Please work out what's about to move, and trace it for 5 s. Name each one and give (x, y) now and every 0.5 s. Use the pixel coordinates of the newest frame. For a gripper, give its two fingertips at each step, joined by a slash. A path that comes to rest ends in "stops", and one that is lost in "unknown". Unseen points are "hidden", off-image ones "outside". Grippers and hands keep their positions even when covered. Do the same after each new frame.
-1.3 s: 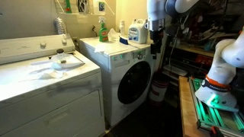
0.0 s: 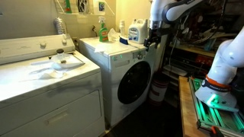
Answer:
gripper: (155, 48)/(147, 51) (156, 49)/(149, 51) (155, 50)/(149, 52) (153, 50)/(147, 52) (150, 52)/(145, 54) (147, 53)/(141, 55) (144, 55)/(139, 57) (143, 56)/(140, 57) (143, 57)/(140, 57) (142, 58)/(140, 56) (143, 58)/(141, 55)

